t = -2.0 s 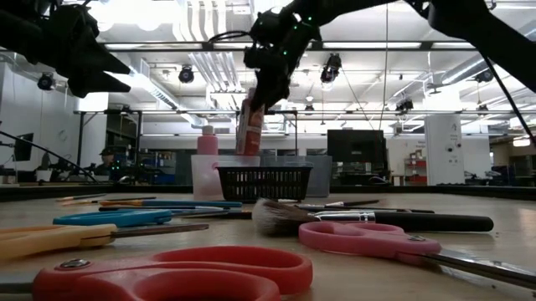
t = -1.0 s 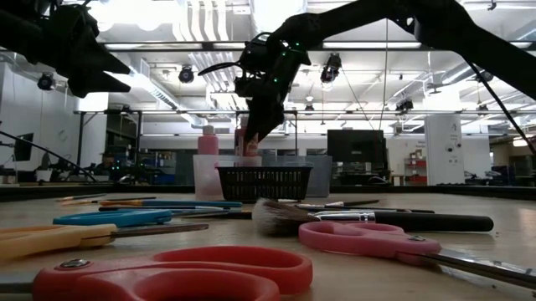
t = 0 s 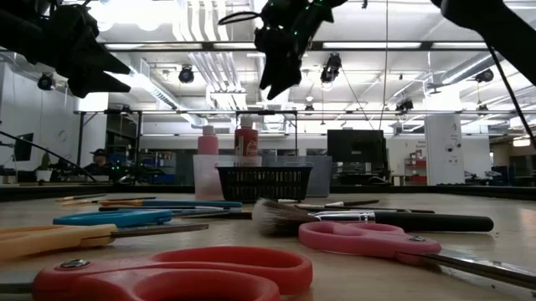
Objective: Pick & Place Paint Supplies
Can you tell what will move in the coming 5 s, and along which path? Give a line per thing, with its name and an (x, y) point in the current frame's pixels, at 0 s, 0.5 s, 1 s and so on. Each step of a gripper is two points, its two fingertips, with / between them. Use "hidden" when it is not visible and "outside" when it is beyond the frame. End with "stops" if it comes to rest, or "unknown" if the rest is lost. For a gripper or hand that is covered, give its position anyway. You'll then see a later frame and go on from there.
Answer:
small dark paintbrush: (350, 203) (350, 203) (350, 203) (350, 203) (350, 203) (350, 203) (350, 203) (350, 203) (351, 203) (353, 202) (361, 196)
robot's right gripper: (263, 86)/(269, 97) (296, 66)/(299, 76) (340, 74)/(339, 84) (361, 81)/(344, 91) (365, 143)/(343, 146) (371, 186)/(346, 186) (371, 205)/(347, 200) (374, 209)/(350, 206) (366, 209)/(358, 208) (363, 209)/(362, 209) (367, 200)/(366, 200)

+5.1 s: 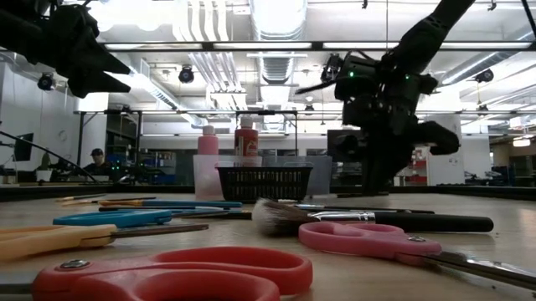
small dark paintbrush: (363, 195) (355, 140) (324, 123) (310, 144) (311, 166) hidden hidden hidden hidden hidden hidden
robot's right gripper: (367, 194)/(366, 194) (350, 138)/(349, 138) (316, 106)/(316, 106) (307, 145)/(308, 145) (306, 166)/(307, 166) (305, 167)/(311, 168) (303, 162)/(312, 163) (307, 111)/(314, 113) (327, 69)/(330, 74) (358, 79)/(357, 86) (359, 125)/(360, 131)

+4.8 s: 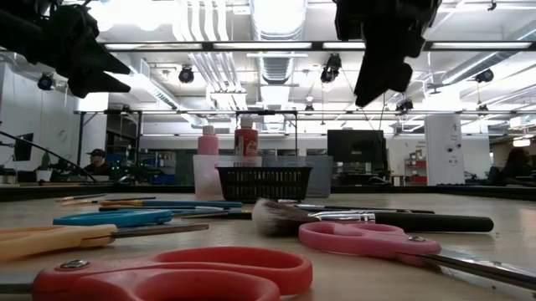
thin black paintbrush: (362, 209) (362, 209) (362, 209) (362, 209) (363, 208) (364, 208) (364, 208) (358, 208) (351, 208) (347, 208) (347, 208)
robot's right gripper: (358, 97)/(359, 107) (349, 171)/(351, 172) (345, 197)/(348, 195) (343, 198)/(344, 197) (340, 208)/(342, 207) (336, 200)/(339, 199) (336, 190)/(339, 190) (337, 204)/(340, 203) (341, 209)/(344, 208) (331, 189)/(334, 191) (340, 199)/(342, 200)

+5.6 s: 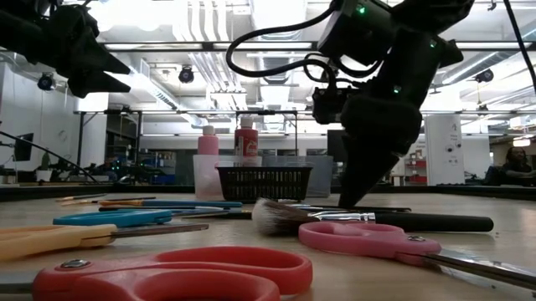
thin black paintbrush: (347, 208) (345, 207) (343, 207) (343, 207) (339, 194) (331, 168) (322, 142) (313, 115) (306, 149) (305, 164) (306, 169)
robot's right gripper: (344, 215)/(346, 214) (346, 216)/(347, 213) (348, 216)/(348, 216) (346, 212)/(346, 212) (337, 194)/(338, 194) (316, 135)/(316, 135) (314, 103)/(314, 103) (309, 114)/(310, 115) (301, 153)/(301, 153) (294, 156)/(294, 156) (295, 164)/(295, 165)

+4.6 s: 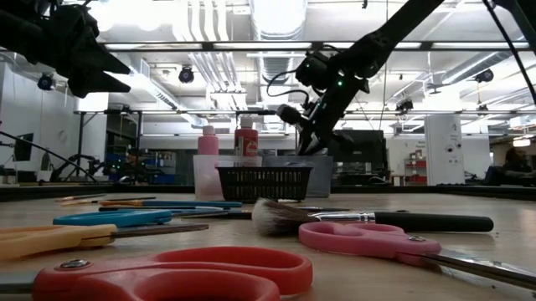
robot's right gripper: (295, 159)/(296, 160) (295, 164)/(295, 164) (290, 161)/(297, 165) (287, 143)/(293, 146) (280, 106)/(283, 108) (270, 91)/(272, 97) (260, 113)/(262, 118) (259, 161)/(260, 160) (252, 190)/(254, 187) (251, 191)/(254, 188) (258, 201)/(260, 198)

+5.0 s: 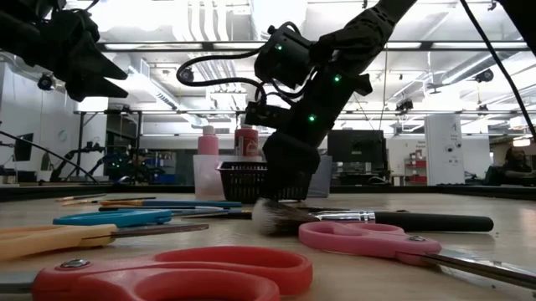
robot's right gripper: (258, 201)/(260, 198) (254, 197)/(257, 194) (255, 181)/(262, 179) (254, 164)/(265, 164) (240, 146)/(252, 149) (229, 178)/(242, 181) (223, 187)/(236, 189) (226, 185)/(238, 188) (225, 196)/(238, 198) (218, 197)/(232, 200) (235, 198)/(250, 200)

